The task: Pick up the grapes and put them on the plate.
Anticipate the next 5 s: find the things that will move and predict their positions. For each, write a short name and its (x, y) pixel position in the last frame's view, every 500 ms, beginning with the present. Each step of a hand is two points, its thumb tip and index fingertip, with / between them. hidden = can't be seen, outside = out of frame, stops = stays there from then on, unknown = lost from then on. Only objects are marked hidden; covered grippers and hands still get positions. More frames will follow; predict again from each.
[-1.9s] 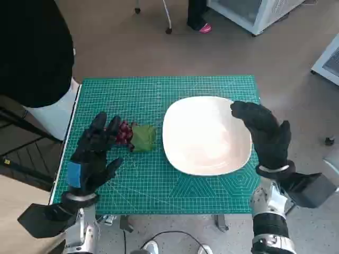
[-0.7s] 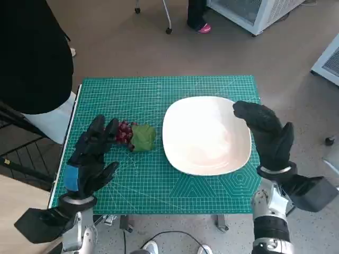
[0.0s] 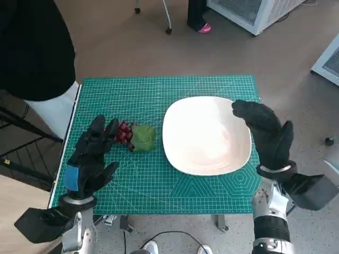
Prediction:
left robot hand: (117, 164)/(115, 120) (118, 161)/(113, 117) (120, 156)/(103, 106) (118, 144)/(109, 91) (123, 143)/(114, 94) (124, 142)/(119, 94) (123, 144)/(121, 99) (123, 145)/(122, 103) (122, 145)/(122, 107) (123, 144)/(124, 110) (125, 143)/(127, 112)

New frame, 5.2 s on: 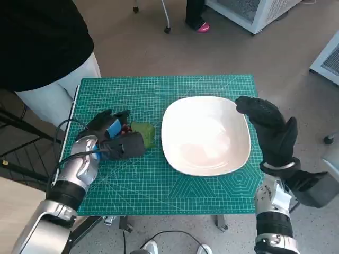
red grape bunch with green leaf: (127, 135) (127, 135) (128, 134) (128, 133) (128, 132) (130, 133) (130, 134) (130, 134) (130, 135) (129, 132) (126, 128)
left robot hand: (126, 142)/(128, 112) (127, 142)/(131, 113) (128, 141)/(133, 114) (128, 140)/(133, 116) (127, 138)/(133, 119) (128, 138)/(133, 121) (128, 138)/(133, 121) (128, 138)/(133, 121) (126, 138)/(132, 122) (123, 136)/(131, 117) (117, 132)/(126, 110)

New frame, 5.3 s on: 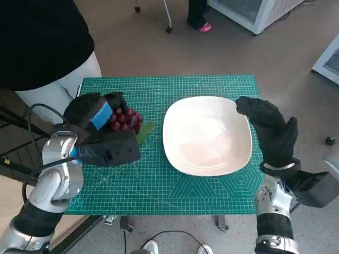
red grape bunch with green leaf: (124, 125) (135, 120) (147, 115) (158, 110) (185, 103) (205, 106) (212, 114) (204, 118) (197, 119) stops
left robot hand: (113, 130)/(124, 106) (124, 124)/(136, 101) (135, 118)/(148, 95) (145, 113)/(160, 89) (171, 103)/(188, 80) (194, 106)/(213, 86) (202, 114)/(222, 95) (203, 119)/(221, 102) (203, 122)/(222, 93) (202, 120)/(228, 82) (185, 112)/(190, 60)
right robot hand: (293, 119)/(237, 102) (296, 118)/(239, 101) (298, 118)/(240, 101) (301, 118)/(242, 100) (306, 122)/(248, 101) (310, 124)/(250, 102) (316, 127)/(255, 103) (313, 128)/(254, 103) (312, 126)/(253, 103) (309, 124)/(251, 102) (307, 119)/(248, 99)

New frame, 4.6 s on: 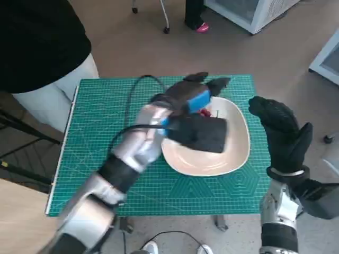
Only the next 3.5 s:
left robot hand: (201, 119)/(229, 80) (181, 111)/(180, 55) (131, 125)/(126, 75) (113, 136)/(106, 86) (115, 138)/(109, 89) (119, 139)/(111, 91) (123, 140)/(114, 93) (127, 141)/(116, 95)
right robot hand: (309, 124)/(251, 102) (306, 118)/(247, 98) (304, 117)/(246, 97) (300, 117)/(244, 97) (299, 117)/(244, 98) (299, 117)/(244, 97) stops

